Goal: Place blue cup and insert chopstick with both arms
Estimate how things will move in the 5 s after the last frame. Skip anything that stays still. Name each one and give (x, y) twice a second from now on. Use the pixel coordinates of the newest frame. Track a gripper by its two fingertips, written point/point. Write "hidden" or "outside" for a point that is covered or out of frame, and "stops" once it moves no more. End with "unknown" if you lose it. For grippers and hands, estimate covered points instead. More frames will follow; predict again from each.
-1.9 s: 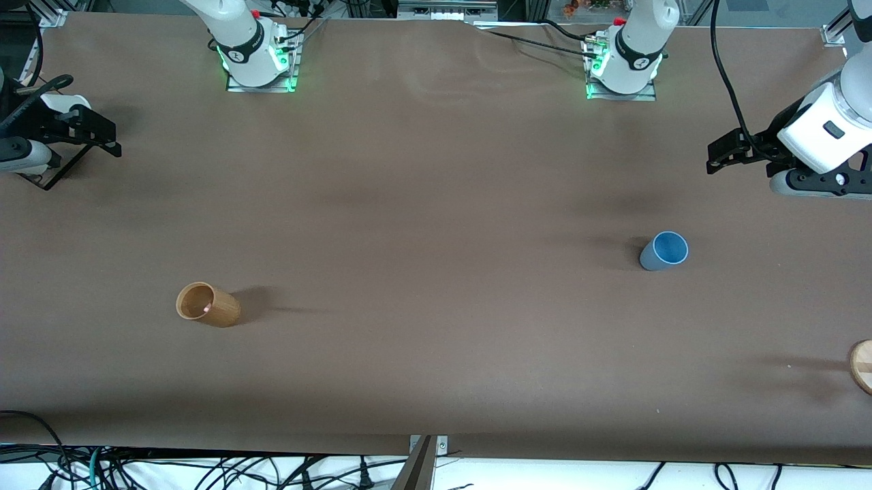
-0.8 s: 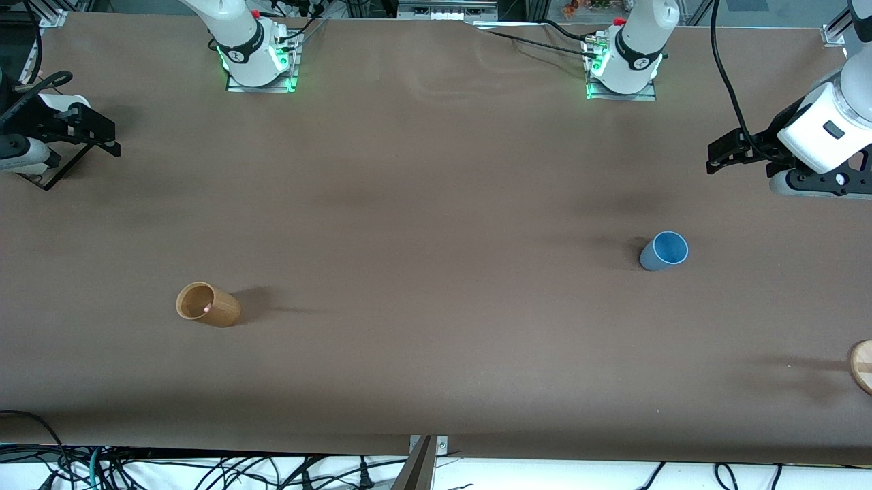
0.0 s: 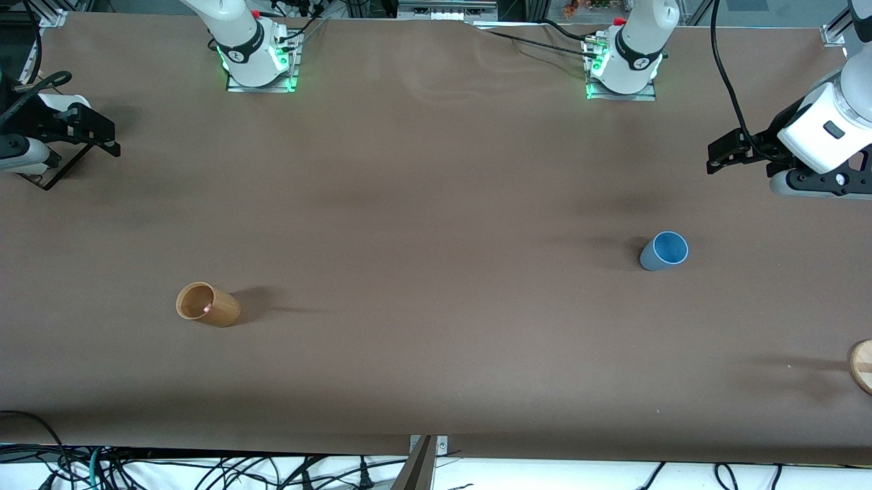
robot's left gripper: (710, 168)/(765, 171) (710, 168)/(764, 171) (705, 176)/(759, 179) (686, 216)/(735, 219) (691, 239)/(737, 242) (677, 245)/(717, 251) (674, 243)/(713, 249) (671, 245)/(711, 251) (666, 248)/(704, 254) (670, 251)/(686, 252) (671, 251)/(673, 251)
robot's right gripper: (58, 161)/(115, 151) (58, 161)/(115, 151) (57, 161)/(114, 151) (51, 159)/(109, 149) (45, 151)/(105, 140) (45, 150)/(104, 139) (51, 149)/(109, 137) (52, 147)/(111, 135) (53, 145)/(112, 134) (64, 146)/(122, 133) (87, 147)/(144, 131)

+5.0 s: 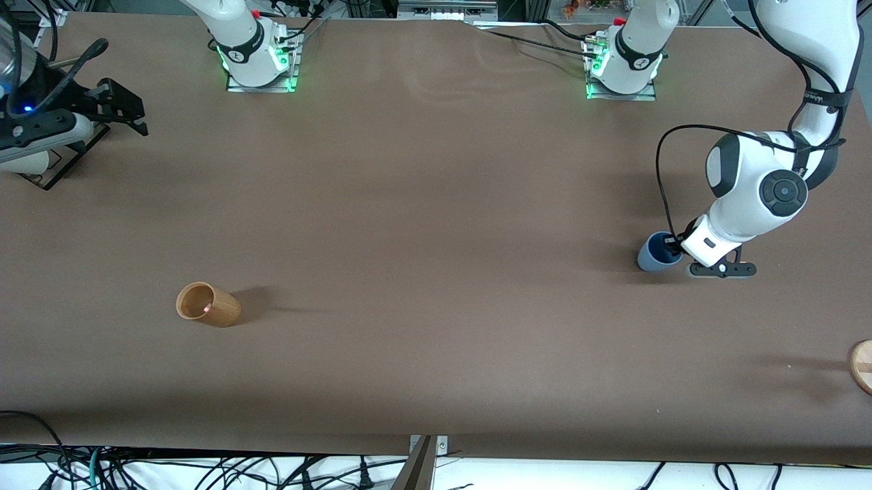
blue cup: (659, 252) (564, 247) hidden hidden hidden hidden (406, 230) stops
pink chopstick: (200, 313) (200, 313) (200, 313) (200, 313) (200, 313) (200, 313) (200, 313) (200, 313) (200, 313) (243, 291) (290, 267)
robot's left gripper: (674, 251)/(676, 252) (600, 251)/(602, 251) (465, 237)/(467, 238) (424, 229)/(426, 230) (421, 233)/(429, 233) (422, 233)/(458, 235) (546, 241)/(595, 242) (698, 207)/(747, 201) (718, 183)/(768, 181) (710, 175)/(759, 173) (704, 176)/(754, 174)
robot's right gripper: (85, 147)/(142, 131) (100, 147)/(157, 128) (94, 144)/(151, 127) (92, 144)/(148, 127) (88, 183)/(145, 166) (148, 273)/(192, 247) (172, 298)/(208, 270) (184, 321)/(212, 298) (197, 320)/(204, 313) (198, 309)/(202, 306) (199, 258)/(203, 254)

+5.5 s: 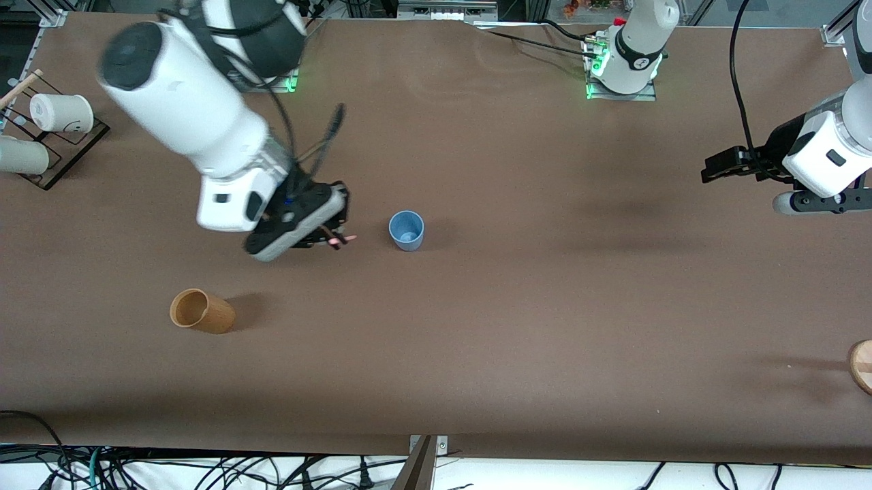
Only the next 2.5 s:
pink chopstick: (342, 240) (386, 239) (400, 242) (407, 240) (411, 240) (415, 241)
robot's right gripper: (338, 245)/(342, 242) (397, 241)/(401, 239) (394, 248)/(398, 246) (390, 246)/(399, 241) (351, 234)/(390, 219) (148, 203)/(198, 191)

